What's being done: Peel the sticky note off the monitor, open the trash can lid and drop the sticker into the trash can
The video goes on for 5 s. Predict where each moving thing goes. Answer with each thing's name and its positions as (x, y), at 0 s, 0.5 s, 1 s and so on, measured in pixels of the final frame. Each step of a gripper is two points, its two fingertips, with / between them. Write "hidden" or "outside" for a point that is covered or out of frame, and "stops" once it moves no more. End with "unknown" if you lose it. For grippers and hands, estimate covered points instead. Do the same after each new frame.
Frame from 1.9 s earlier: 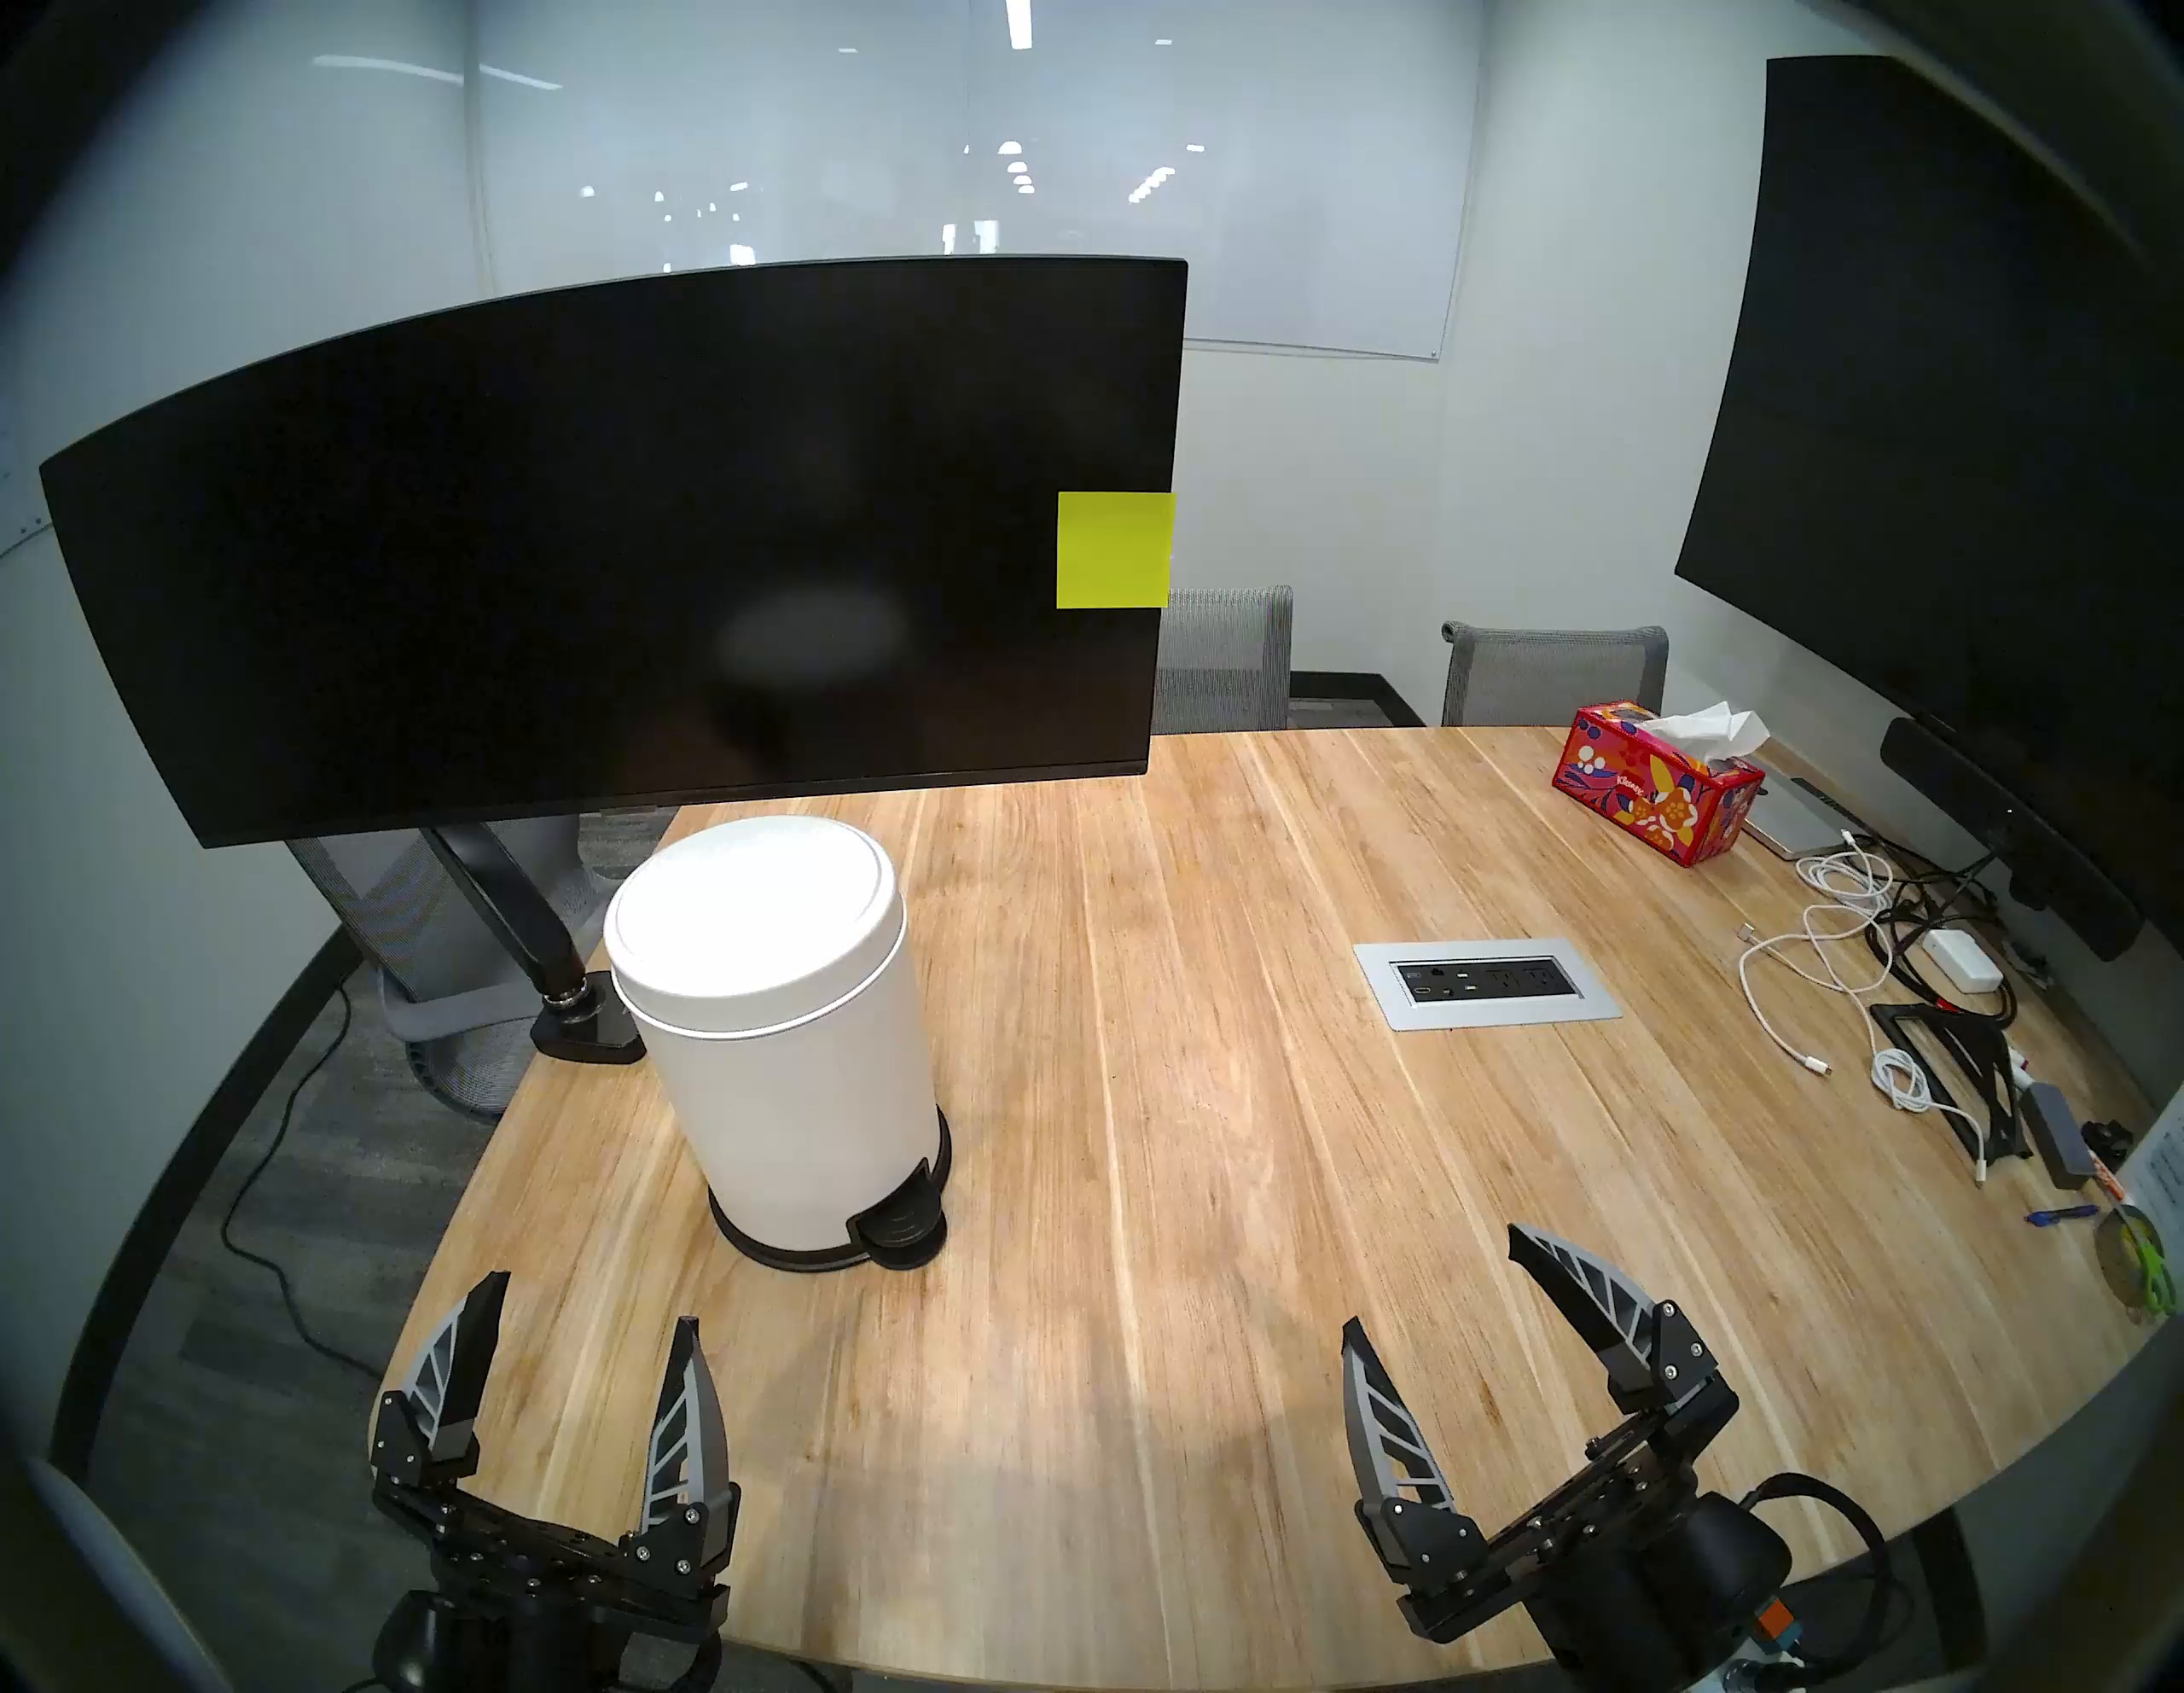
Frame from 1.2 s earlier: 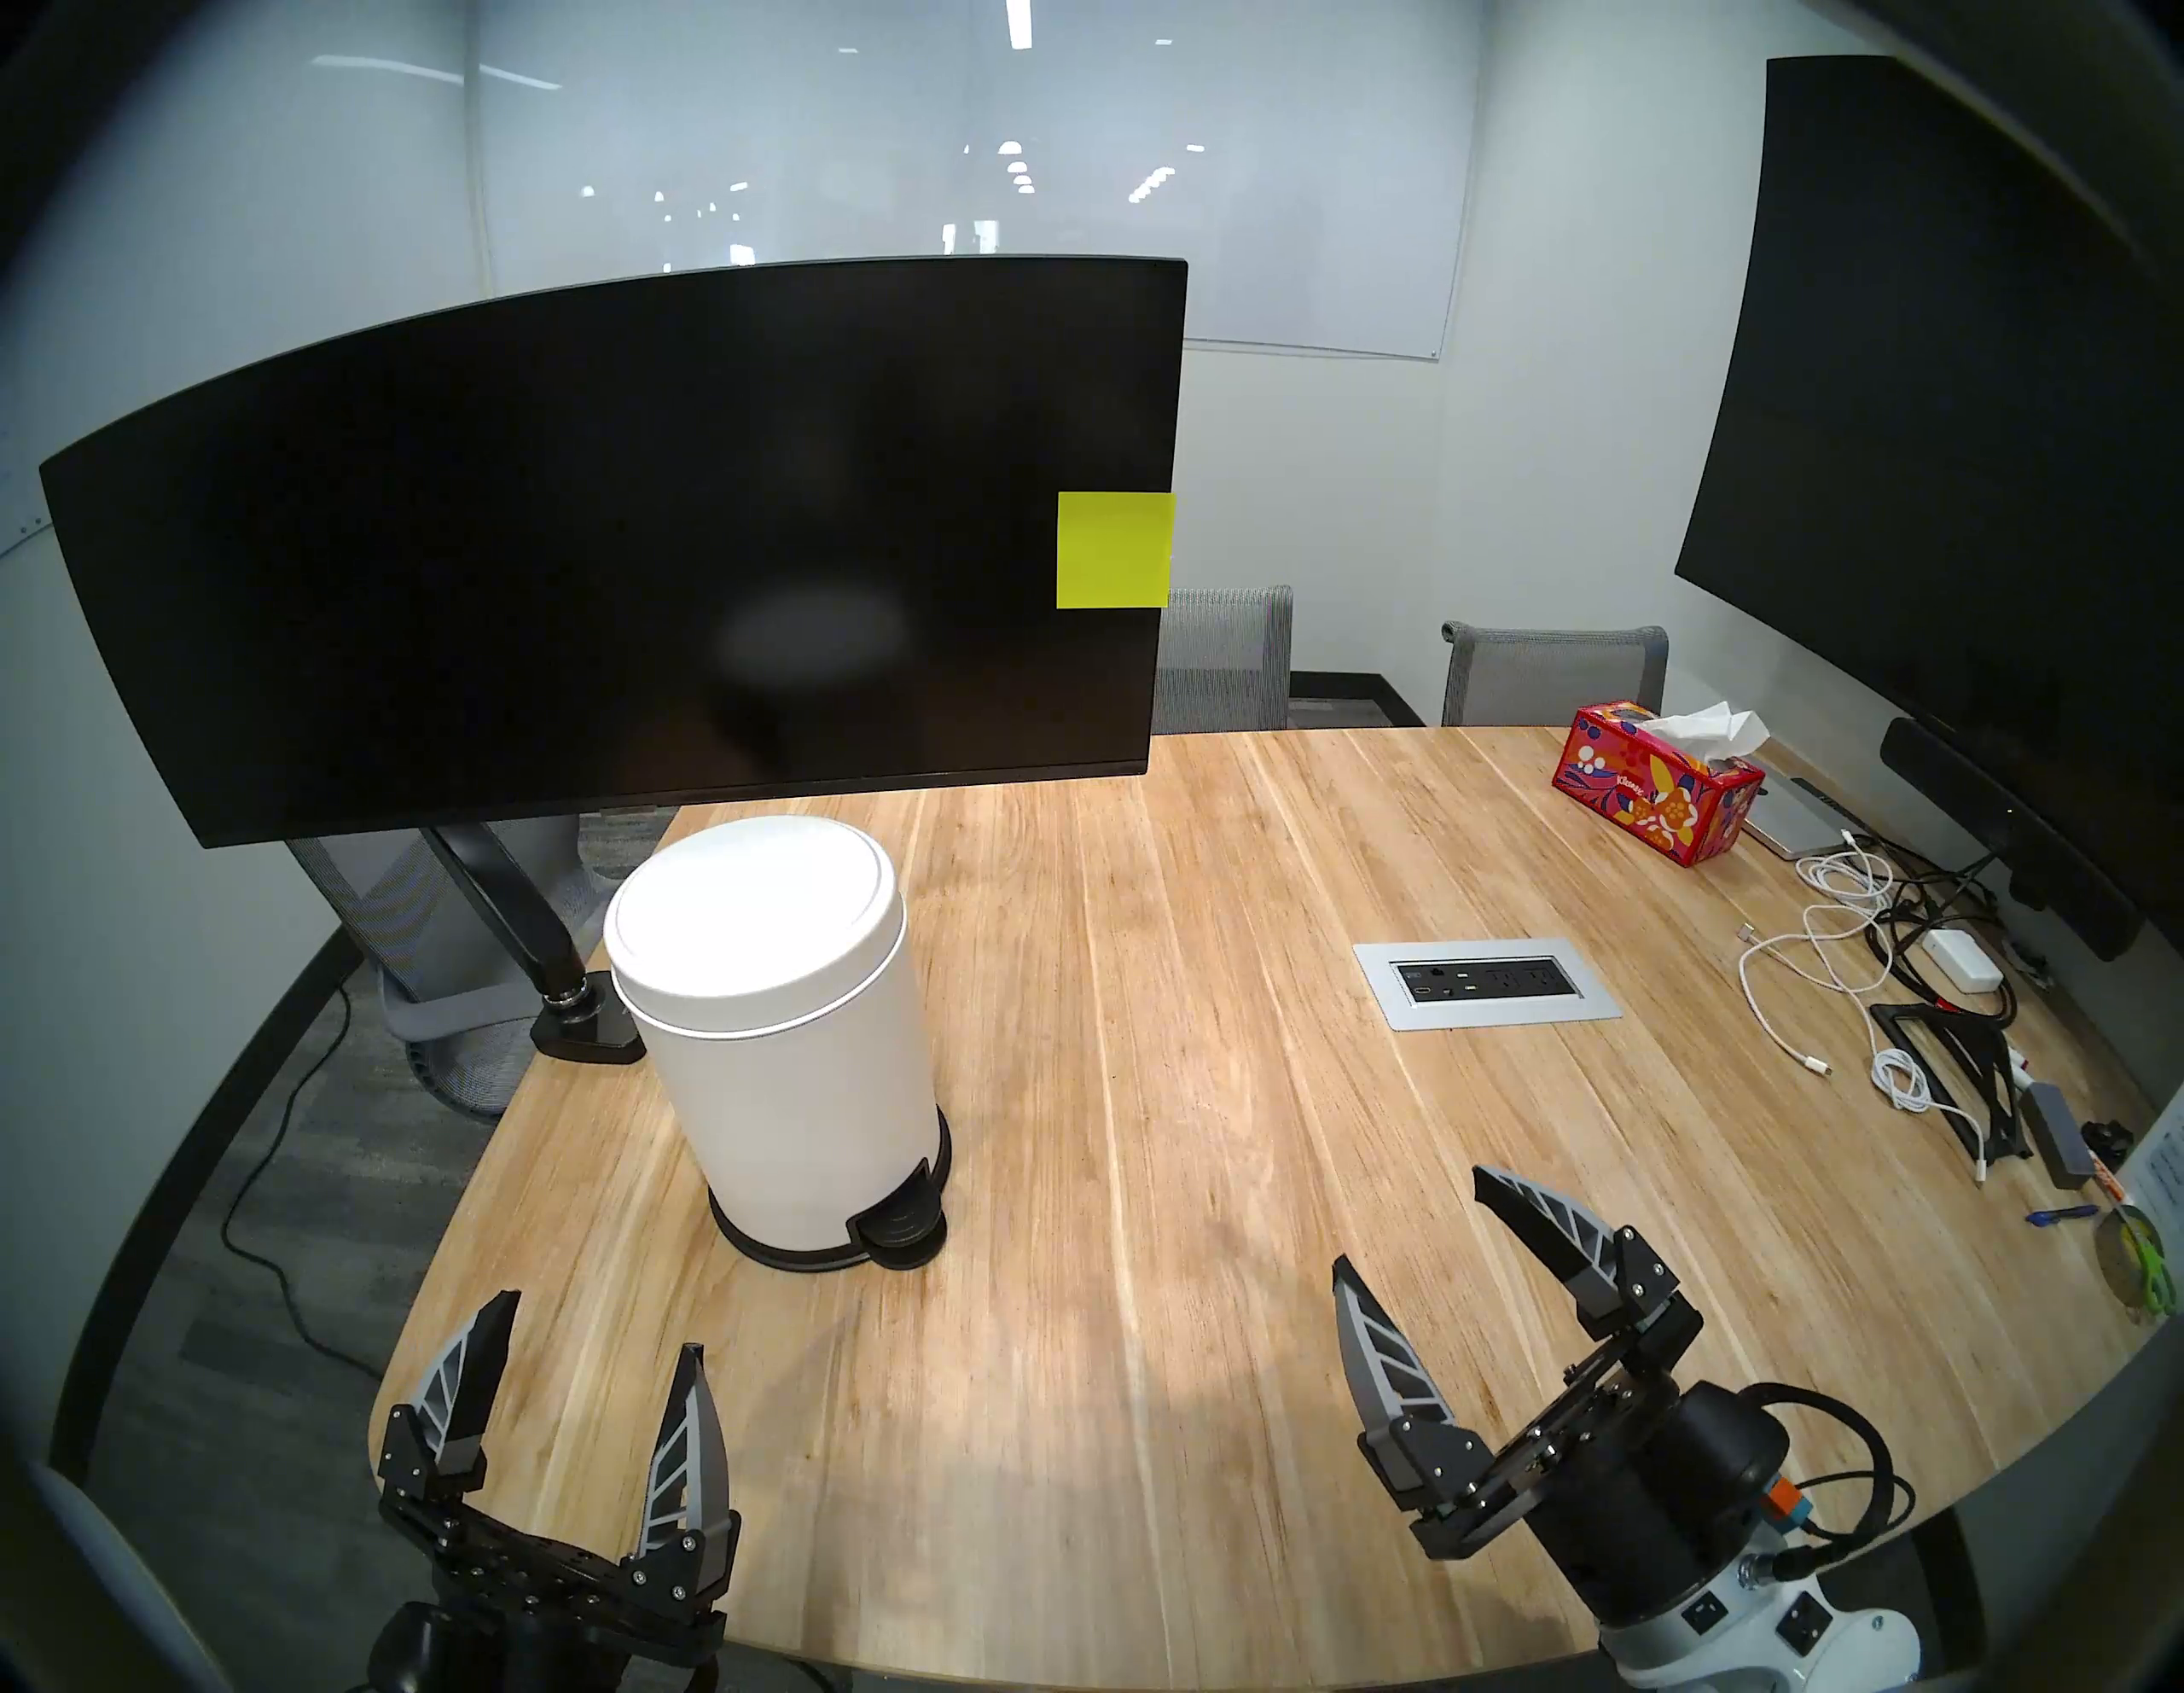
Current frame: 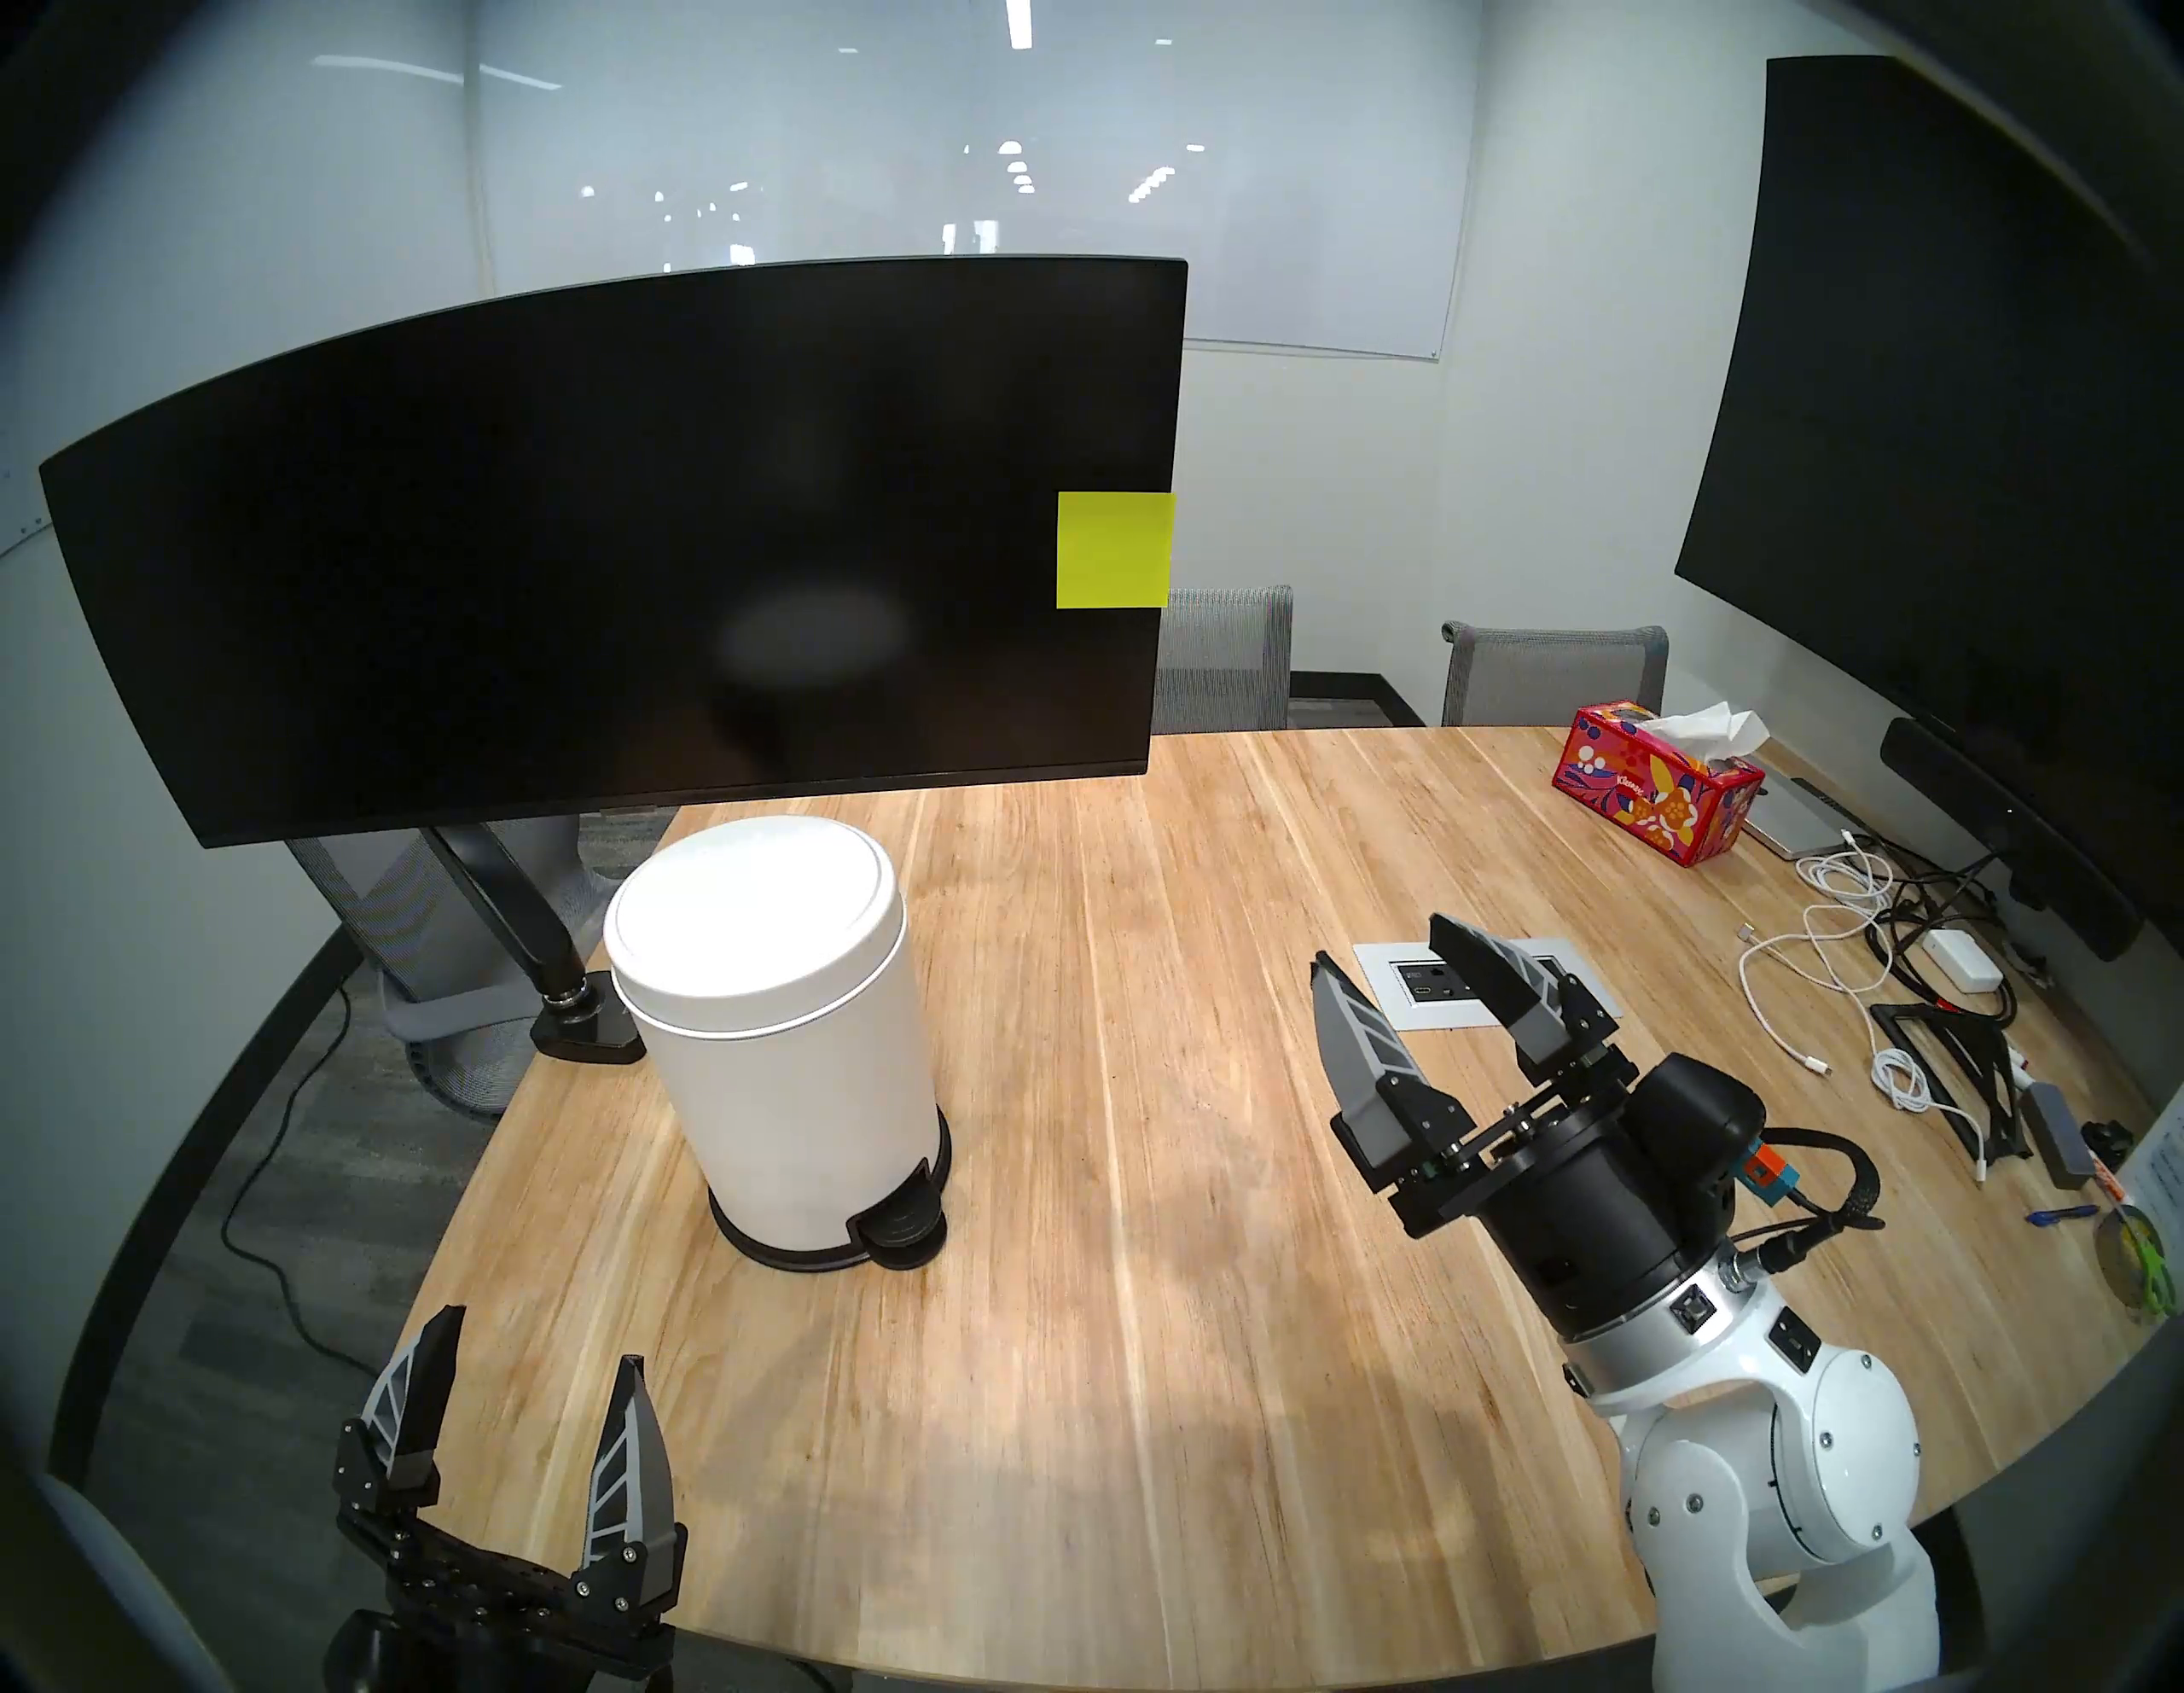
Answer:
robot's left gripper: (460, 1307)/(625, 1357) (445, 1305)/(609, 1355) (444, 1300)/(608, 1349) (456, 1292)/(619, 1340) (466, 1277)/(629, 1326) (461, 1275)/(626, 1326) (466, 1279)/(631, 1332) (427, 1289)/(590, 1340) (394, 1290)/(552, 1338) (387, 1289)/(543, 1335) (377, 1288)/(533, 1333)
robot's right gripper: (1427, 915)/(1317, 957) (1409, 851)/(1302, 883) (1370, 811)/(1267, 835) (1354, 750)/(1251, 769) (1285, 716)/(1186, 742) (1247, 643)/(1150, 676) (1257, 640)/(1166, 678) (1198, 647)/(1109, 679) (1195, 605)/(1105, 633) (1203, 576)/(1114, 604) (1188, 610)/(1104, 633)

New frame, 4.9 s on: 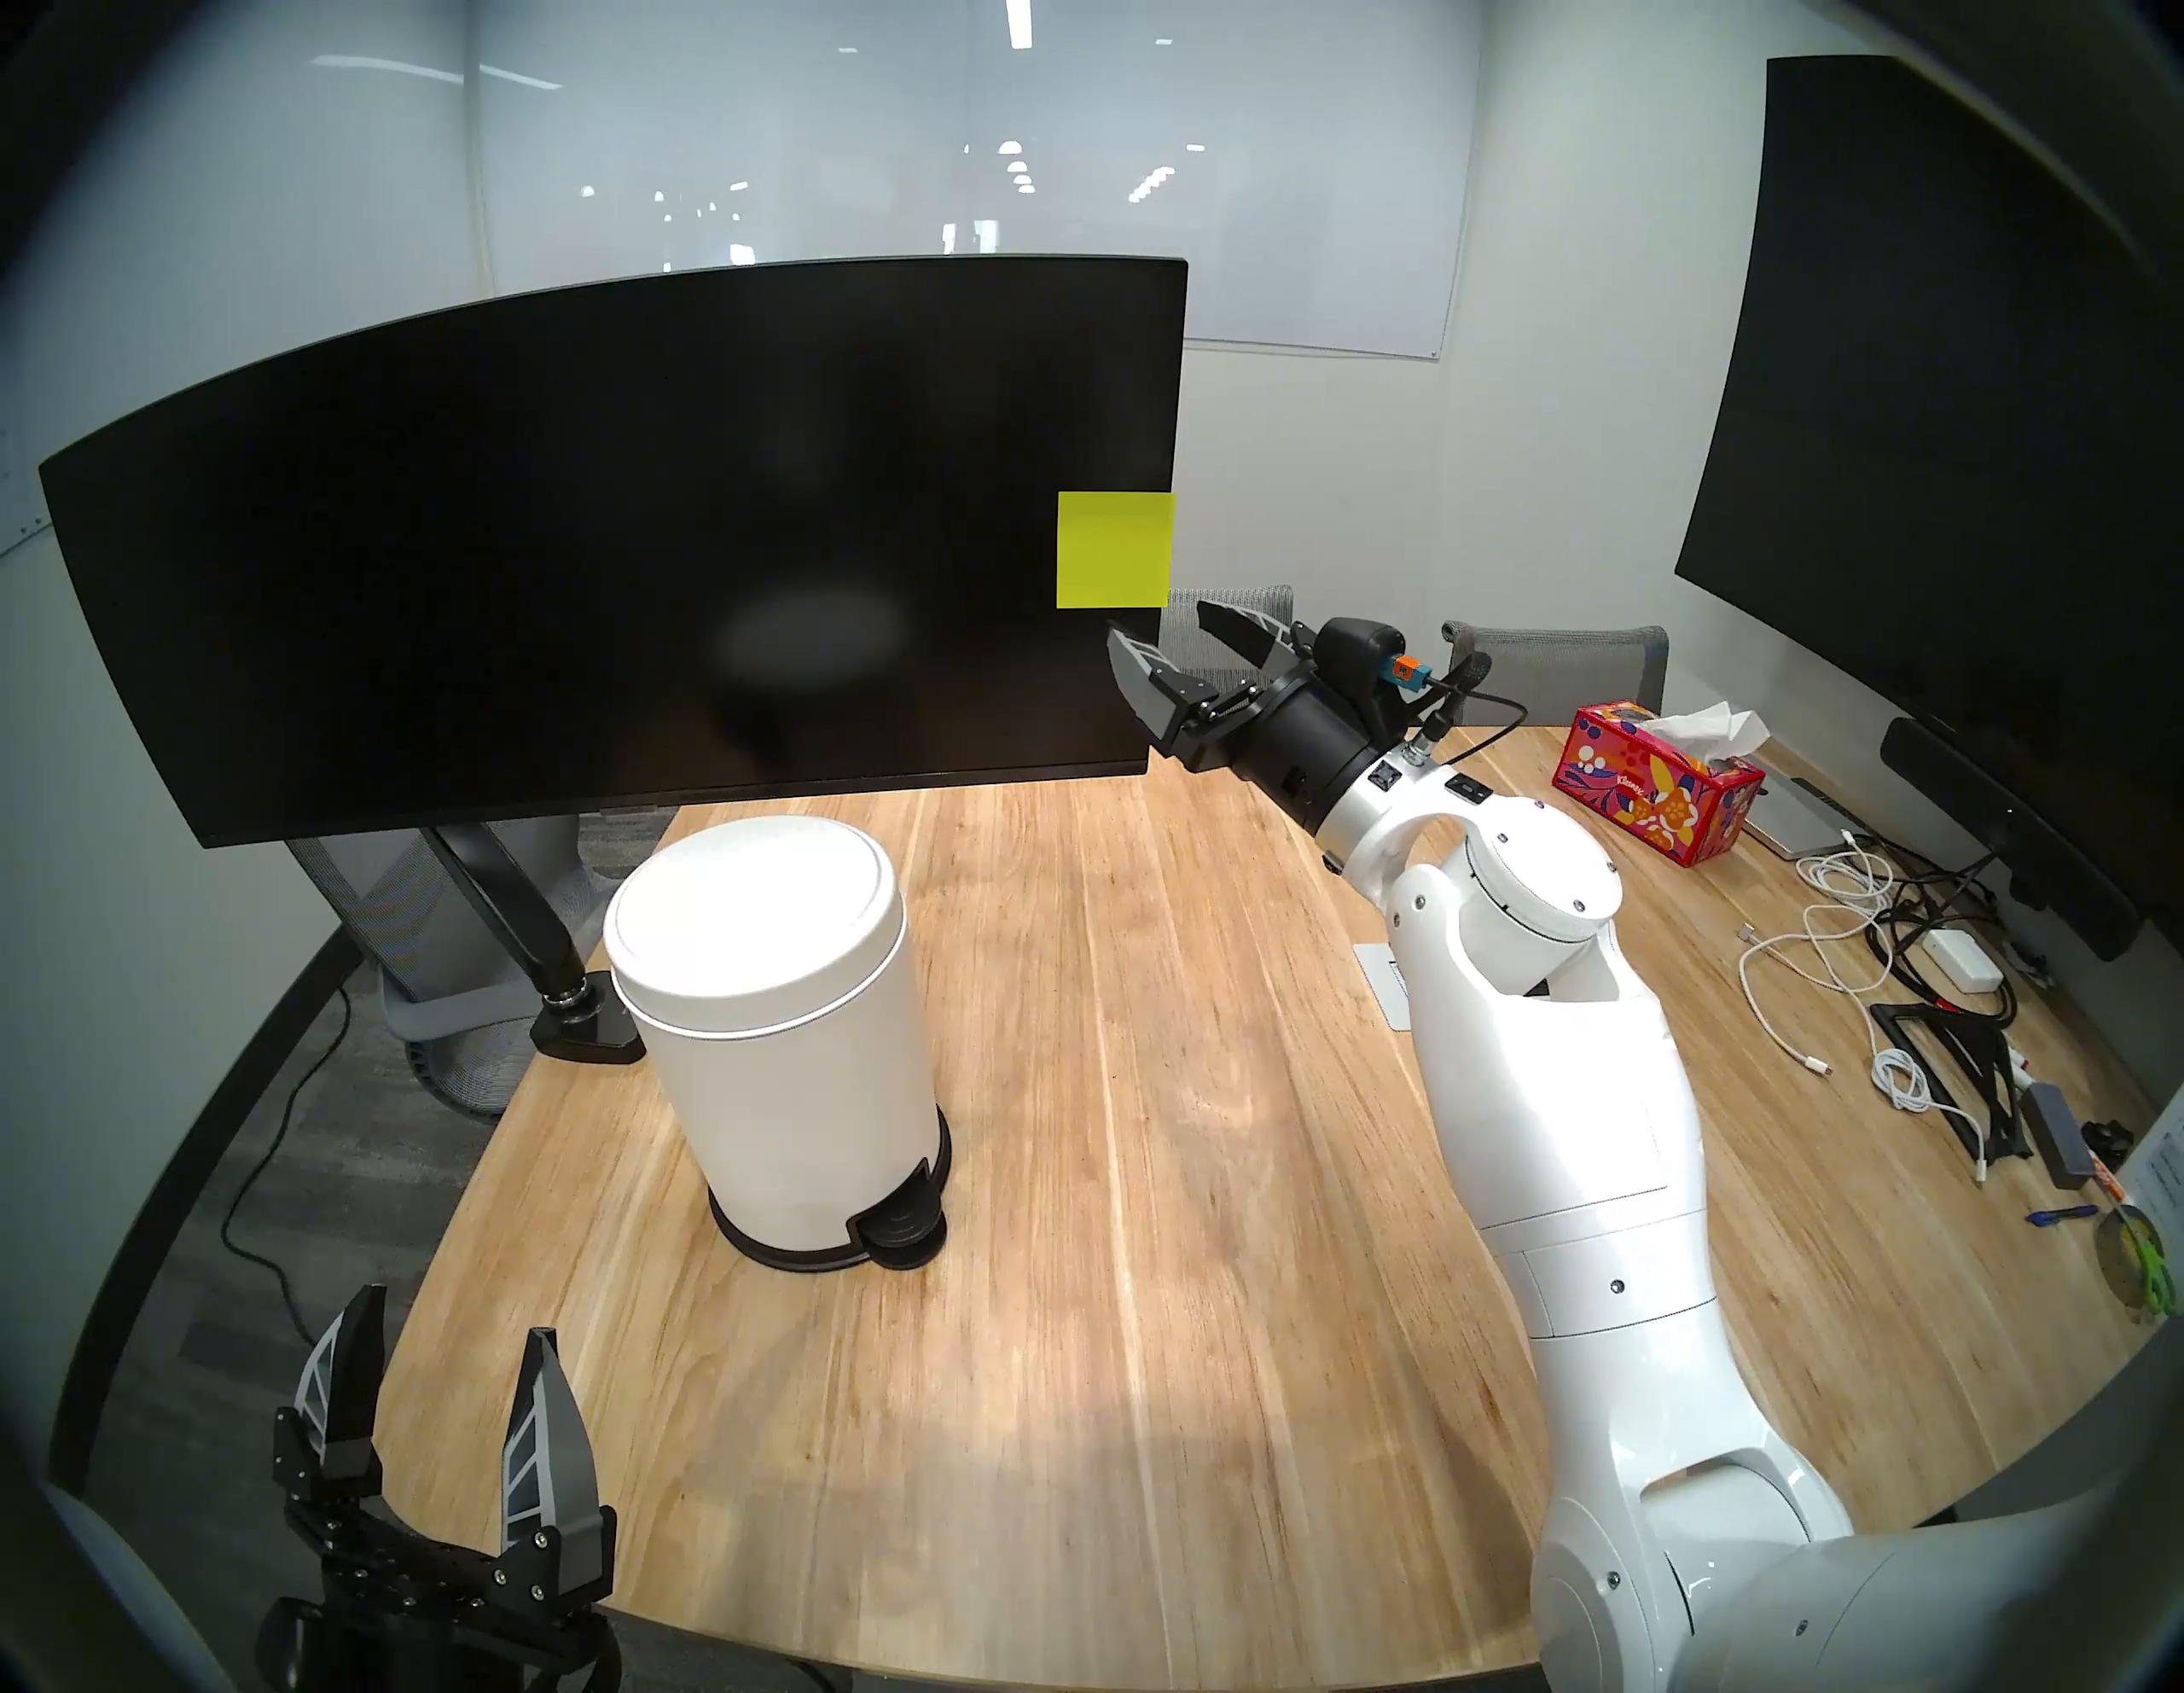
robot's left gripper: (380, 1287)/(535, 1333) (360, 1289)/(513, 1335) (348, 1290)/(497, 1334) (340, 1294)/(486, 1336) (326, 1295)/(470, 1337) (319, 1299)/(461, 1340) (317, 1301)/(458, 1341) (306, 1304)/(444, 1344) (295, 1304)/(429, 1345) stops
robot's right gripper: (1194, 605)/(1109, 629) (1162, 595)/(1077, 617) (1187, 579)/(1101, 599) (1177, 585)/(1092, 606) (1169, 576)/(1084, 594) (1167, 582)/(1083, 600) (1154, 580)/(1070, 600) (1157, 588)/(1072, 606) (1148, 578)/(1072, 591) (1146, 568)/(1084, 578) (1125, 567)/(1104, 571)

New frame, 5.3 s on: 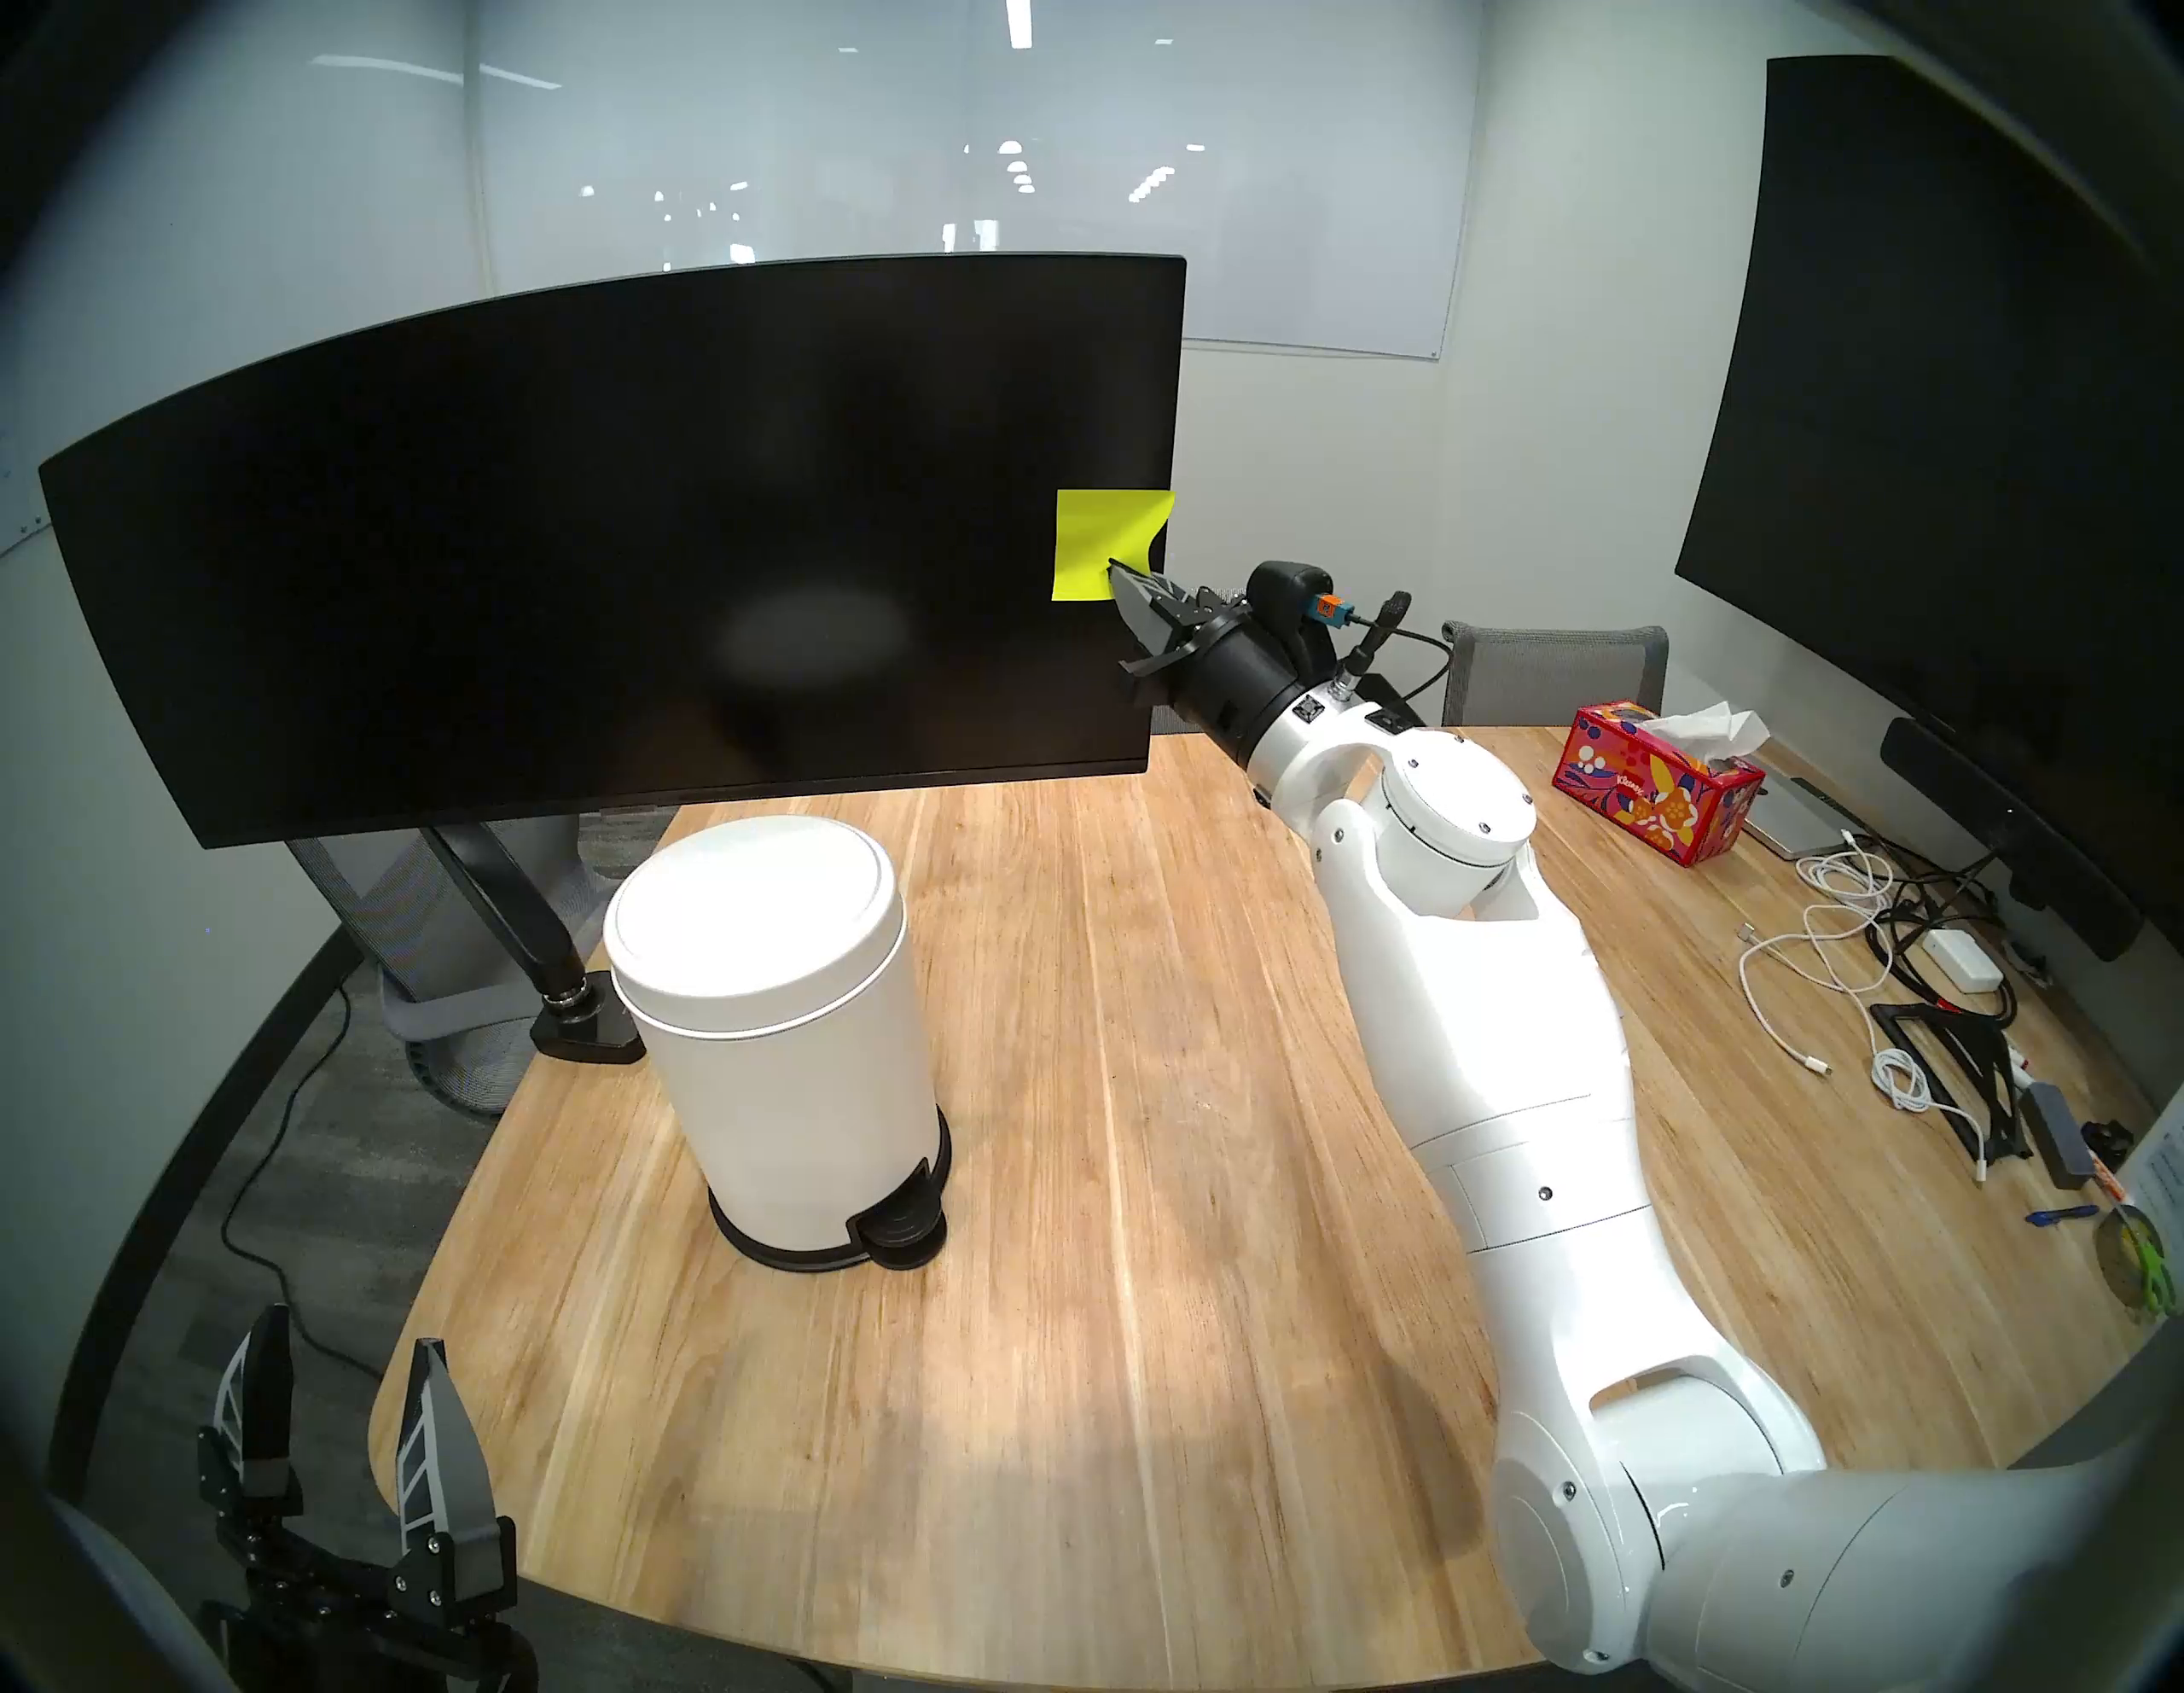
yellow sticky note: (1109, 543) (1115, 548) (1124, 563) (1121, 600) (1133, 667) (1145, 734) (1136, 761) (1138, 775) stops
robot's left gripper: (292, 1304)/(424, 1345) (342, 1311)/(488, 1356) (421, 1330)/(580, 1391) (500, 1318)/(663, 1412) (689, 1353)/(694, 1357) (822, 1294)/(826, 1298) (883, 1278)/(887, 1282) (930, 1243)/(932, 1248) (922, 1209)/(925, 1213) (937, 1245)/(940, 1250) (926, 1248)/(929, 1252)
robot's right gripper: (1113, 565)/(1110, 566) (1128, 577)/(1125, 578) (1136, 601)/(1132, 603) (1149, 651)/(1145, 653) (1163, 731)/(1159, 734) (1184, 807)/(1180, 810) (1163, 820)/(1159, 823) (1163, 831)/(1158, 835) (1166, 841)/(1162, 844) stops

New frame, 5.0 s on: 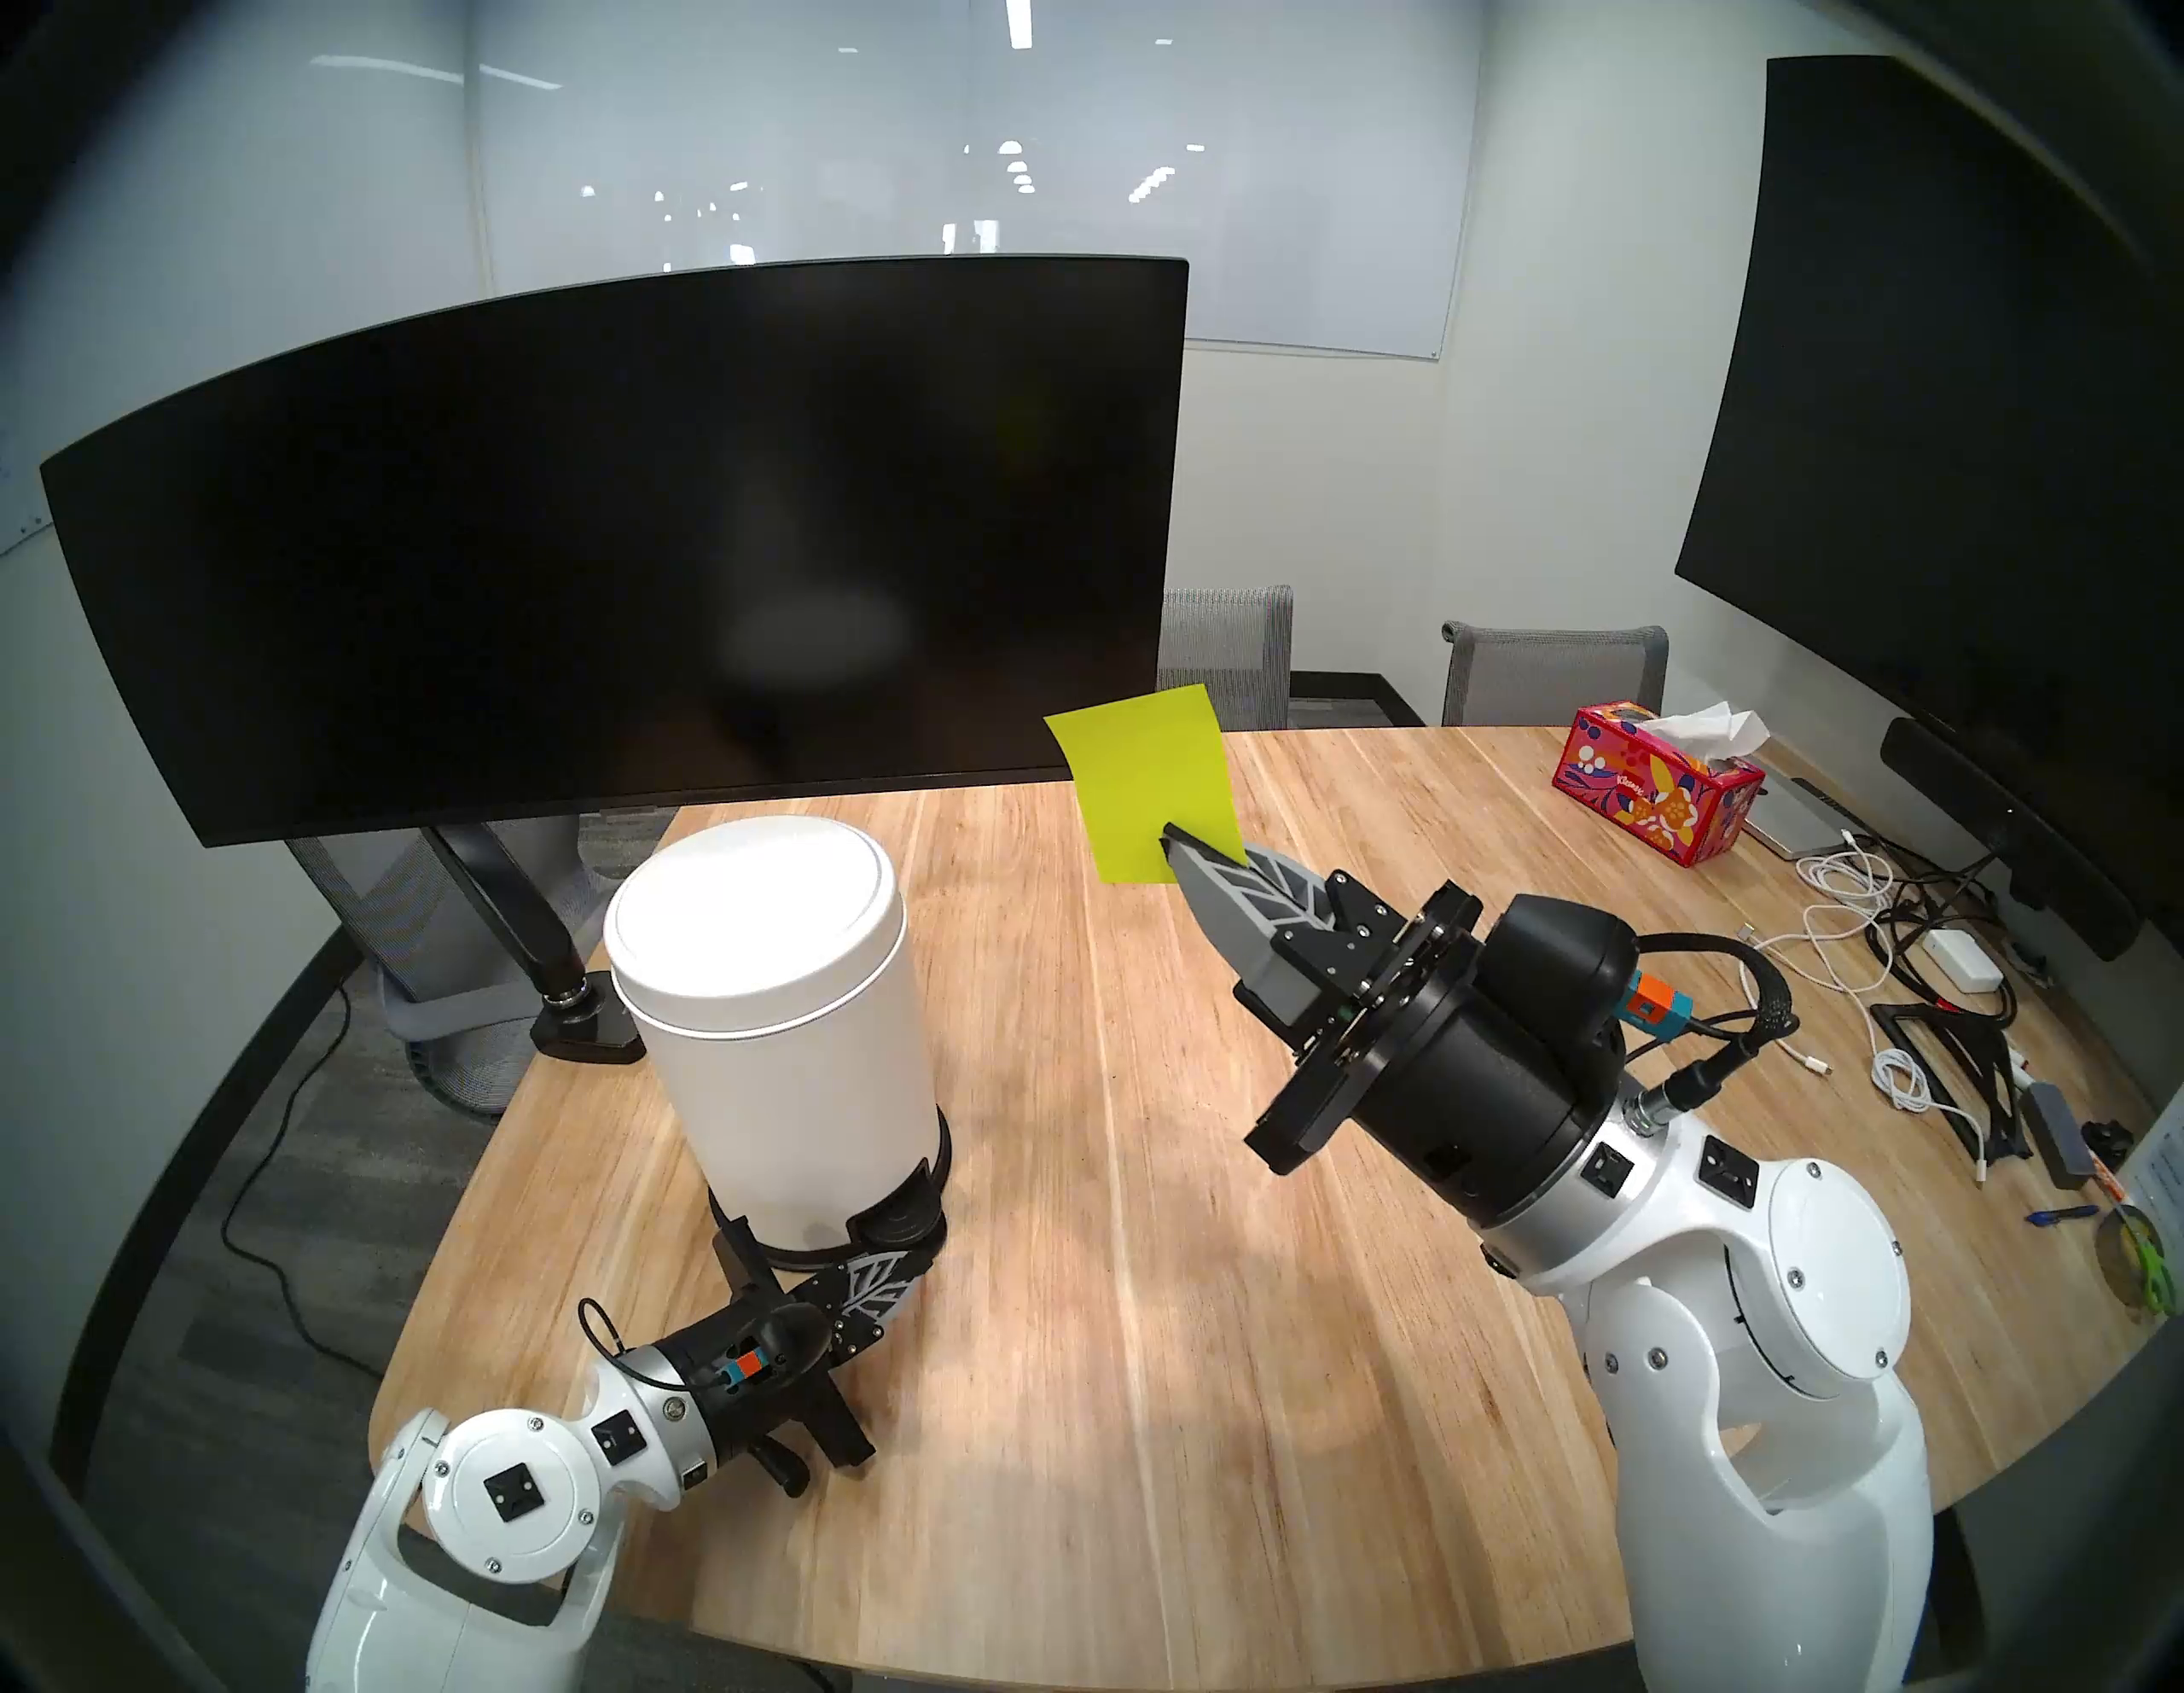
yellow sticky note: (1150, 785) (1153, 788) (1147, 791) (1141, 792) (1136, 792) (1123, 788) stops
robot's left gripper: (926, 1248)/(929, 1252) (931, 1222)/(933, 1226) (943, 1209)/(945, 1212) (939, 1204)/(941, 1207) (945, 1207)/(946, 1211) (943, 1237)/(944, 1241) (936, 1260)/(937, 1264) (944, 1244)/(946, 1248) (955, 1212)/(957, 1216) (929, 1178)/(931, 1181) (941, 1192)/(944, 1196)
robot's right gripper: (1178, 841)/(1173, 844) (1181, 846)/(1177, 849) (1171, 850)/(1167, 854) (1167, 850)/(1163, 853) (1163, 851)/(1159, 854) (1154, 844)/(1149, 847) (1128, 861)/(1124, 864) (1125, 857)/(1121, 861) (1141, 844)/(1137, 847) stops

